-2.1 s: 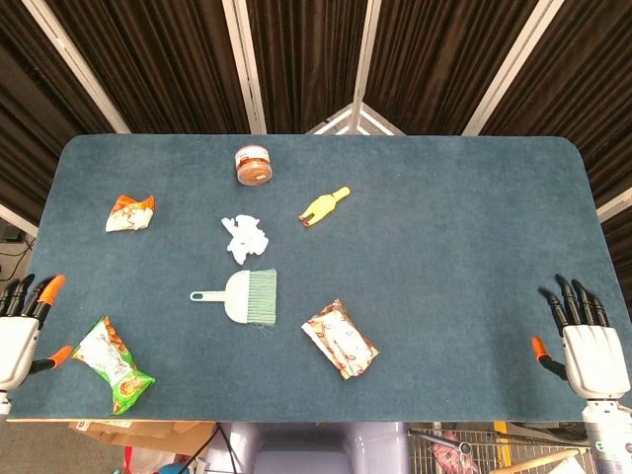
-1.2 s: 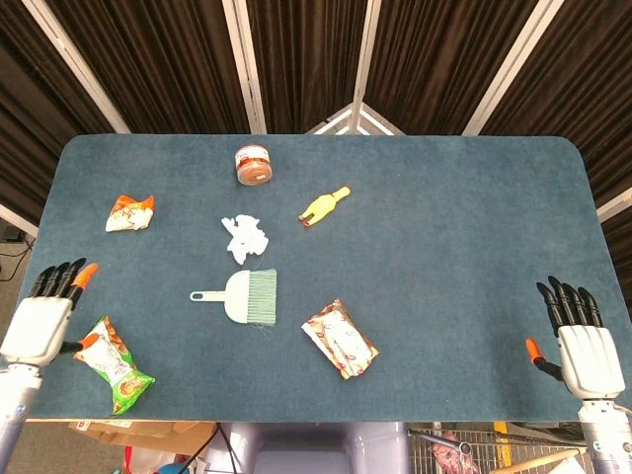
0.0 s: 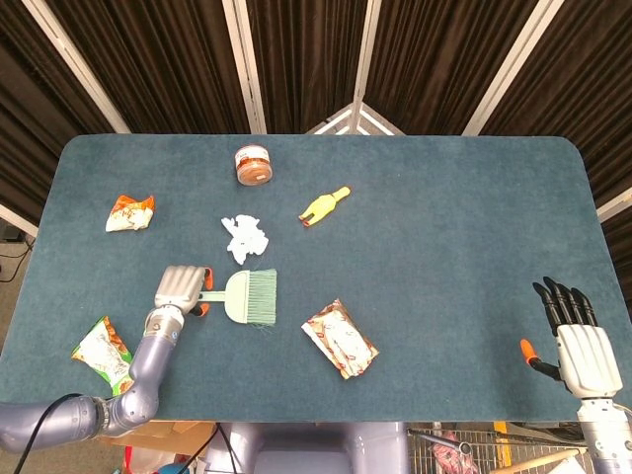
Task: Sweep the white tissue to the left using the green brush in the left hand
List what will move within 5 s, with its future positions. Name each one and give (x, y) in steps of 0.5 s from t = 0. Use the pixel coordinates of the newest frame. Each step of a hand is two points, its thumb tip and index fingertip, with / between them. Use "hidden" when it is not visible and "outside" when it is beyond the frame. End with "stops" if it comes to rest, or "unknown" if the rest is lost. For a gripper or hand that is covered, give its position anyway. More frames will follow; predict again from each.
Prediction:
green hand brush: (243, 296) (243, 296) (239, 290) (244, 264) (253, 245) (254, 232) (229, 224) (183, 214) (207, 210) (242, 211) (256, 221)
left robot hand: (206, 305)/(209, 287) (211, 306)/(214, 289) (206, 293)/(209, 278) (212, 268)/(215, 254) (224, 248)/(226, 235) (227, 234)/(229, 221) (198, 235)/(199, 223) (153, 223)/(154, 211) (182, 211)/(185, 200) (226, 205)/(231, 195) (245, 215)/(251, 203)

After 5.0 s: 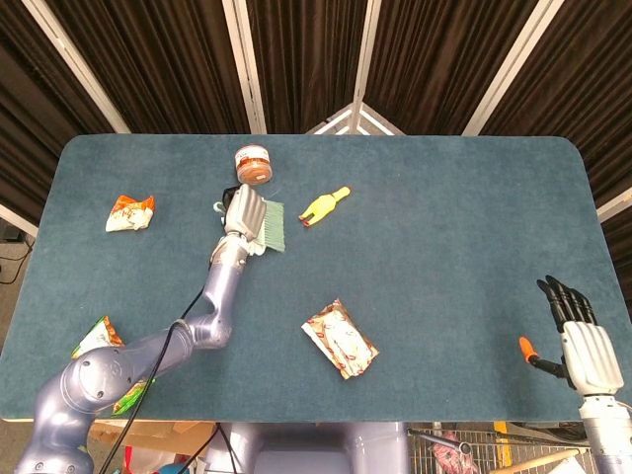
green hand brush: (256, 221) (236, 232) (201, 235) (195, 228) (243, 227) (225, 244) (157, 248) (173, 201) (228, 217) (242, 217) (207, 230)
large white tissue piece: (243, 244) (242, 246) hidden (212, 247) (212, 247) hidden (189, 251) stops
medium white tissue piece: hidden hidden (241, 244) (239, 250) (237, 250) hidden (199, 239) (220, 209) hidden hidden (229, 216)
small white tissue piece: (258, 244) hidden hidden (224, 295) stops
left robot hand: (245, 215)/(251, 203) (221, 231)/(226, 218) (179, 234)/(184, 223) (176, 221)/(183, 208) (227, 223)/(233, 211) (210, 238)/(216, 226) (129, 246)/(134, 234) (141, 199)/(142, 185) (201, 216)/(206, 202) (219, 217)/(222, 204) (179, 231)/(183, 219)

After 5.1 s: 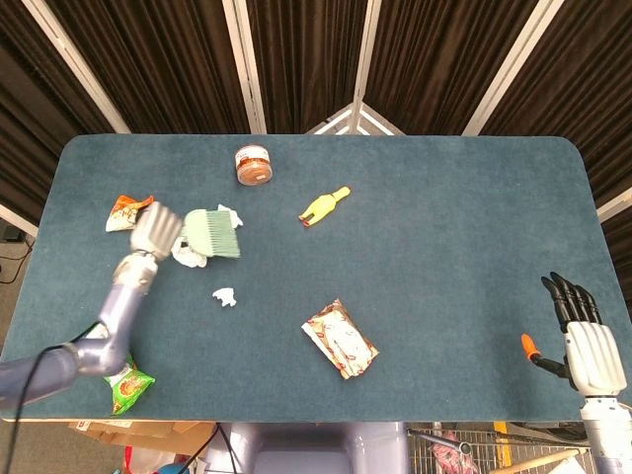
green hand brush: (202, 232) (153, 240) (190, 233) (255, 271) (244, 297) (217, 281) (170, 241) (209, 238) (246, 271) (205, 258) (154, 231)
medium white tissue piece: (229, 216) (205, 222) stops
small white tissue piece: (225, 296) (225, 296) (225, 296) (225, 296) hidden hidden (227, 270) (234, 270) hidden hidden (207, 250)
left robot hand: (174, 233)/(178, 221) (118, 243)/(122, 229) (150, 233)/(156, 217) (222, 259)/(230, 243) (215, 280)/(223, 264) (190, 265)/(197, 251) (139, 230)/(145, 216) (174, 227)/(182, 210) (218, 257)/(226, 242) (179, 246)/(186, 231) (126, 223)/(132, 208)

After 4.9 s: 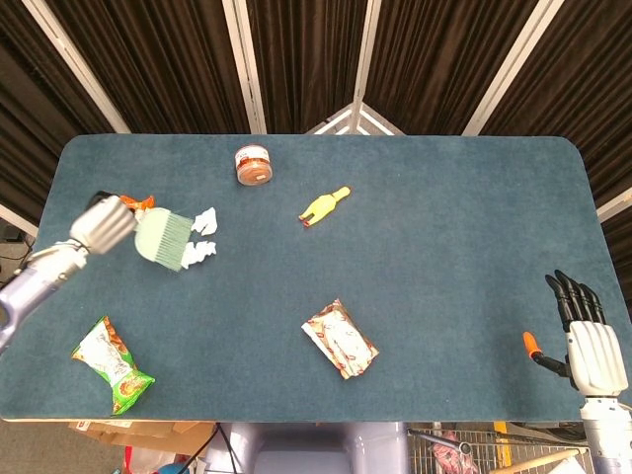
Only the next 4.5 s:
green hand brush: (155, 235) (150, 207) (188, 232) (213, 260) (214, 265) (165, 248) (117, 225) (151, 255) (202, 293) (223, 305)
small white tissue piece: (206, 249) (213, 258) (223, 268) hidden hidden hidden (205, 261) stops
left robot hand: (127, 226)/(133, 211) (115, 201)/(120, 185) (150, 228)/(155, 212) (177, 255)/(182, 240) (183, 258)/(188, 243) (136, 242)/(141, 227) (80, 223)/(84, 207) (108, 257)/(112, 242) (162, 297)/(165, 282) (170, 307)/(182, 276)

